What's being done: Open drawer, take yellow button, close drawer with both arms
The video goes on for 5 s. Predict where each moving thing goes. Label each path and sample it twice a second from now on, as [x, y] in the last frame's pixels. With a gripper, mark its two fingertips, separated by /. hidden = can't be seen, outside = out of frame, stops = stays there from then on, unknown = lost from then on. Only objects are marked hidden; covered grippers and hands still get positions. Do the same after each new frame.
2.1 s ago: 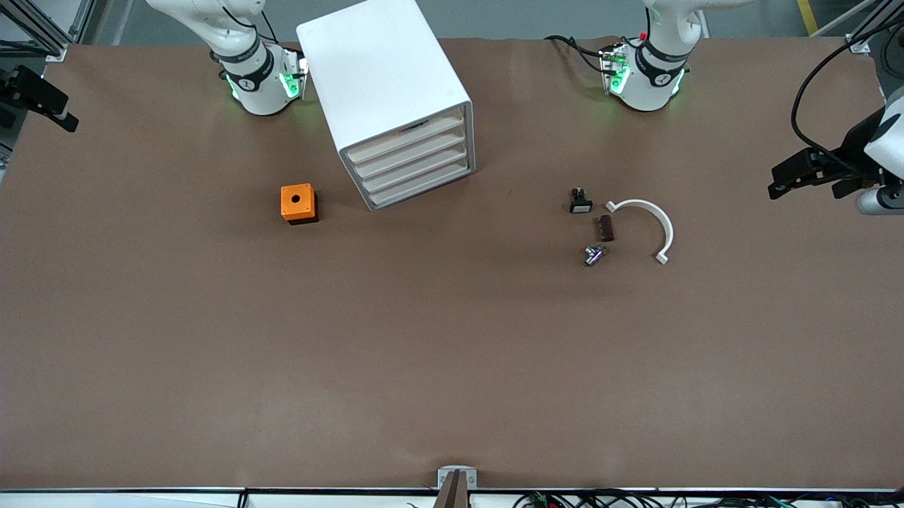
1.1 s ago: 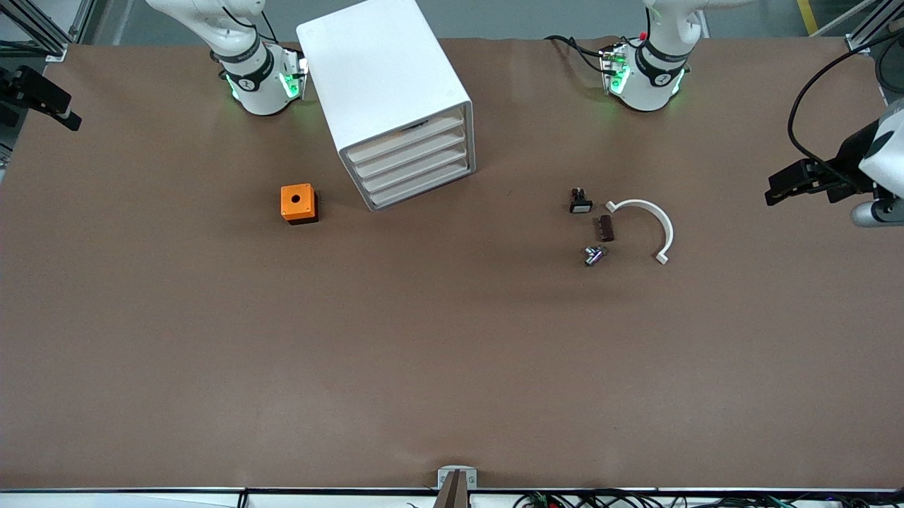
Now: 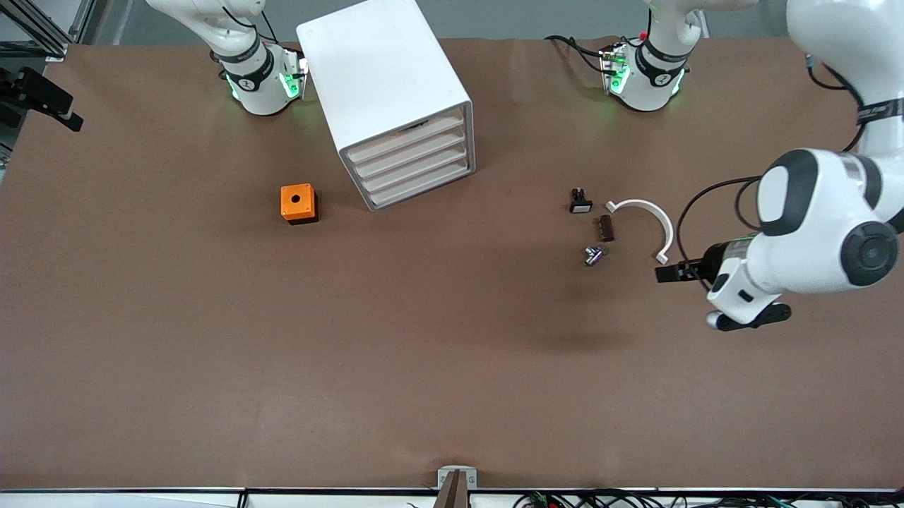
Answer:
robot's left gripper: [660, 273]/[703, 266] [593, 285]/[626, 263] [526, 263]/[550, 226] [494, 233]/[511, 192] [494, 209]/[504, 171] [483, 190]/[486, 155] [472, 184]/[471, 155] [460, 166]/[459, 149] [448, 148]/[447, 133] [440, 130]/[439, 116] [441, 123]/[439, 111]
robot's right gripper: [21, 123]/[78, 126] [21, 123]/[79, 126] [21, 123]/[79, 126] [19, 123]/[77, 127] [16, 124]/[75, 127] [11, 126]/[71, 129] [17, 136]/[75, 139] [29, 155]/[86, 158] [44, 176]/[99, 179] [46, 181]/[100, 184] [64, 206]/[115, 209]

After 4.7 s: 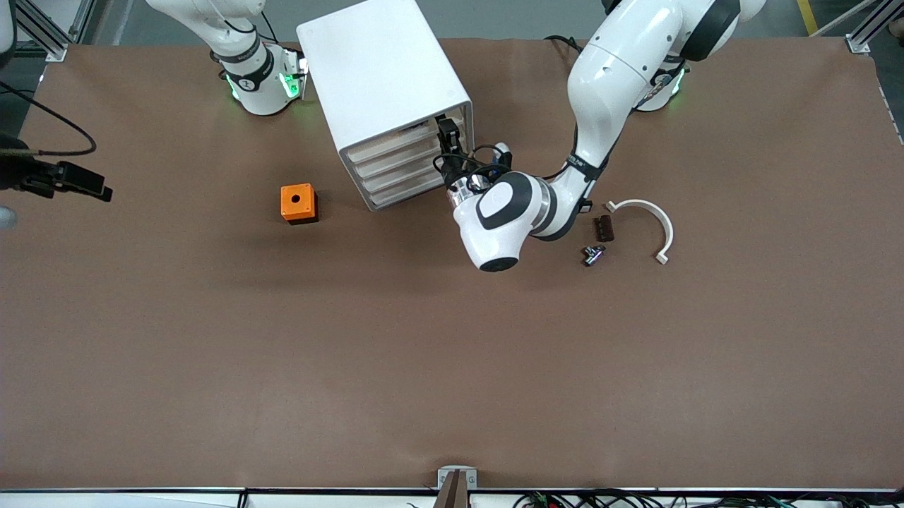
white top drawer: [384, 80] [384, 80] [385, 83] [386, 85] [392, 96] [403, 119] [412, 139] [419, 156] stops
yellow button with black body: hidden hidden hidden hidden [417, 128] [427, 147] [436, 167] [443, 184] stops
robot's left gripper: [439, 128]/[438, 114] [440, 120]/[439, 109] [441, 117]/[440, 114] [441, 118]/[441, 115] [449, 128]/[448, 125] [457, 142]/[457, 140] [473, 174]/[473, 171] [476, 187]/[475, 180] [478, 207]/[477, 183] [480, 211]/[492, 181] [485, 218]/[511, 182]
robot's right gripper: [55, 192]/[108, 195] [61, 206]/[113, 209] [59, 206]/[111, 209] [58, 205]/[110, 210] [75, 200]/[120, 217] [146, 197]/[187, 222] [252, 184]/[287, 214] [352, 159]/[382, 190] [400, 163]/[428, 194] [416, 168]/[443, 198] [423, 165]/[449, 196]

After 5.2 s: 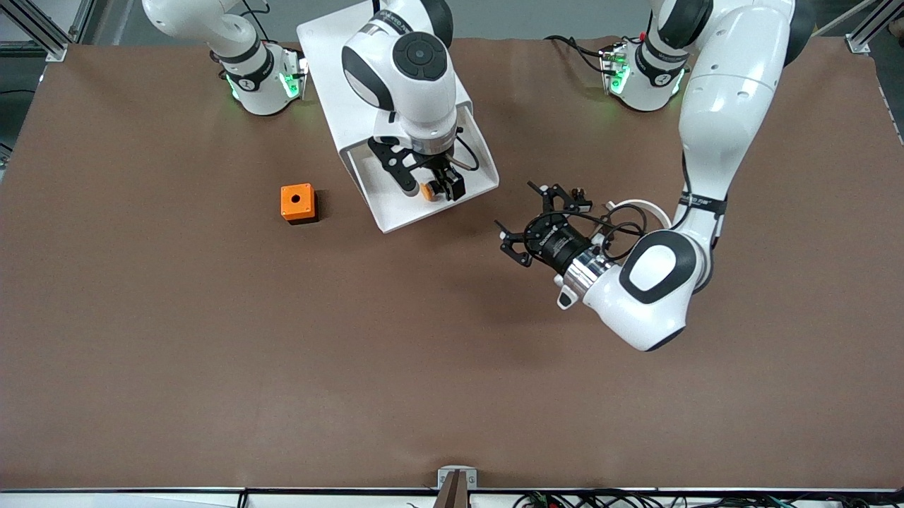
white top drawer: [418, 157] [418, 157] [418, 157] [418, 157] [418, 157] [418, 157] [418, 157] [418, 157] [414, 147] [406, 131] [399, 115]
yellow button with black body: [442, 185] [442, 185] [439, 183] [399, 191] [295, 215] [191, 239] [138, 255] [138, 266] [150, 275] [156, 280] [158, 281]
robot's left gripper: [496, 220]/[525, 184] [511, 253]/[543, 223] [503, 274]/[537, 248] [509, 285]/[546, 259] [498, 291]/[533, 264] [465, 266]/[501, 242] [441, 244]/[479, 224] [425, 228]/[464, 211] [417, 217]/[456, 202] [404, 201]/[443, 187] [394, 186]/[432, 173]
robot's right gripper: [424, 165]/[450, 195] [430, 162]/[455, 192] [439, 174]/[450, 187] [416, 174]/[428, 188] [271, 201]/[289, 213] [161, 225]/[180, 231] [135, 246]/[152, 249] [135, 259]/[151, 262] [149, 266]/[164, 269] [153, 272]/[168, 274] [155, 272]/[170, 274]

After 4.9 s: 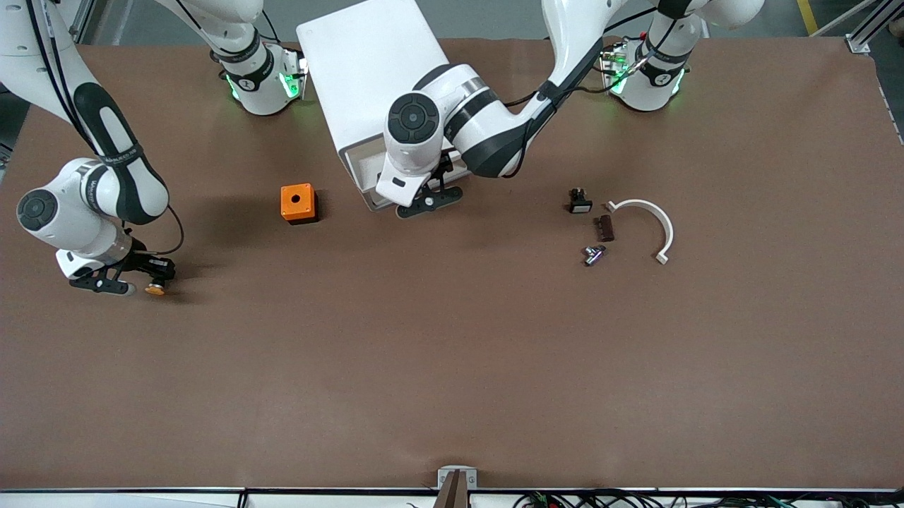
white top drawer: [400, 117] [395, 105] [389, 93] [386, 86] stops
robot's left gripper: [395, 188]/[433, 175] [389, 178]/[427, 164] [383, 167]/[420, 154] [383, 164]/[419, 150] [381, 161]/[417, 147] [381, 163]/[417, 149] [396, 197]/[433, 178] [441, 242]/[475, 215] [508, 284]/[535, 249] [557, 309]/[581, 272] [616, 313]/[648, 286]
robot's right gripper: [155, 272]/[170, 274] [146, 274]/[171, 278] [121, 270]/[158, 274] [82, 255]/[124, 258] [45, 231]/[94, 237] [39, 206]/[90, 215] [70, 207]/[121, 219] [69, 209]/[120, 220] [68, 209]/[120, 220] [67, 209]/[119, 220] [53, 205]/[107, 216]

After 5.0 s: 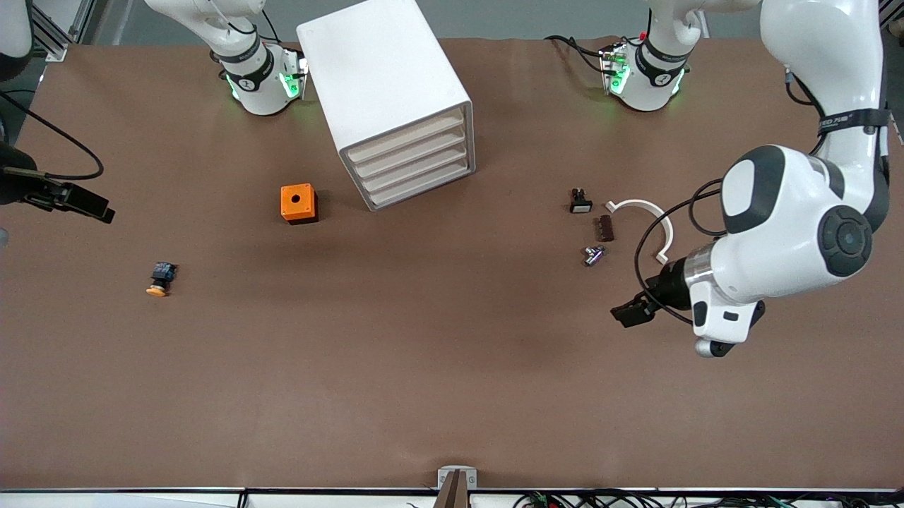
robot's left gripper: [615, 314]/[647, 286] [674, 259]/[719, 253] [733, 213]/[782, 210] [771, 201]/[825, 197] [773, 204]/[827, 200] [769, 205]/[823, 202] [762, 207]/[816, 204] [761, 207]/[815, 205] [768, 197]/[826, 195] [775, 186]/[835, 184] [774, 177]/[833, 176]
robot's right gripper: [54, 205]/[108, 216] [29, 173]/[87, 185] [13, 135]/[71, 151] [20, 140]/[74, 157] [14, 147]/[70, 158] [17, 146]/[73, 156] [37, 141]/[93, 148] [58, 129]/[113, 137] [62, 126]/[116, 135] [63, 121]/[121, 124] [58, 122]/[117, 120]

